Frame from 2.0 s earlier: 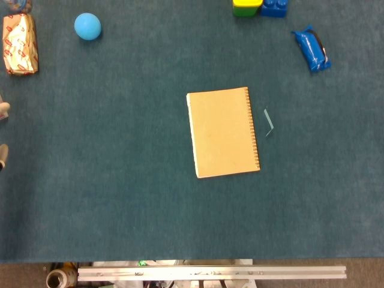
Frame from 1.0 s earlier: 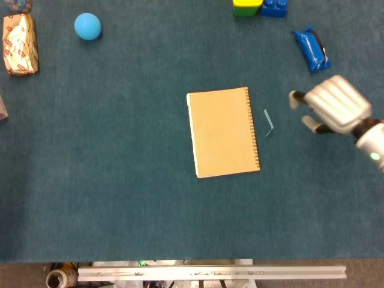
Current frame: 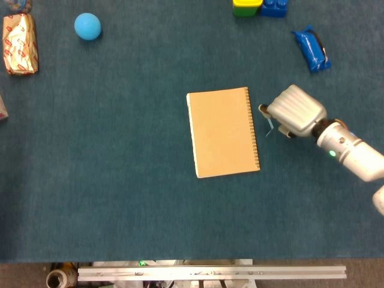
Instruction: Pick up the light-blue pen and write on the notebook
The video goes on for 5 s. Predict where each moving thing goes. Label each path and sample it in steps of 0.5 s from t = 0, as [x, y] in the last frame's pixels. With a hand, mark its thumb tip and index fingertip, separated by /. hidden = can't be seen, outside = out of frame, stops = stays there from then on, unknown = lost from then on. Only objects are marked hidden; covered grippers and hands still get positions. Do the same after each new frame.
light-blue paper strip: [269, 123] [264, 122] [265, 122] [271, 124] [267, 124] [262, 119] hidden hidden hidden hidden hidden
right robot hand: [280, 128]/[267, 116] [272, 127]/[260, 117] [273, 124]/[263, 115] [275, 123]/[271, 119] [272, 122]/[268, 119] [269, 120]/[265, 116] [243, 120]/[238, 117] [232, 120]/[226, 118] [224, 122]/[219, 120] [223, 126]/[217, 124] [223, 129]/[217, 127]

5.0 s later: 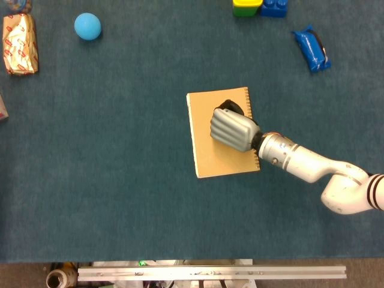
right robot hand: [223, 129]/[217, 127] [223, 129]/[213, 127] [223, 128]/[208, 127] [224, 125]/[208, 122] [227, 122]/[211, 117] [231, 130]/[215, 125] [230, 134]/[213, 129] [227, 134]/[211, 129] [229, 133]/[212, 127] [227, 140]/[210, 135] [229, 140]/[212, 135]

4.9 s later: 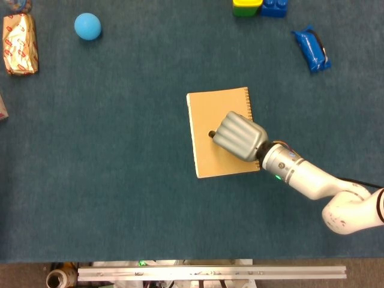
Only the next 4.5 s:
right robot hand: [229, 140]/[212, 135] [228, 139]/[212, 134] [225, 138]/[208, 133] [220, 139]/[204, 134] [219, 140]/[203, 135] [221, 142]/[204, 137] [226, 137]/[209, 133] [222, 136]/[205, 131] [219, 140]/[203, 135] [220, 140]/[203, 135]

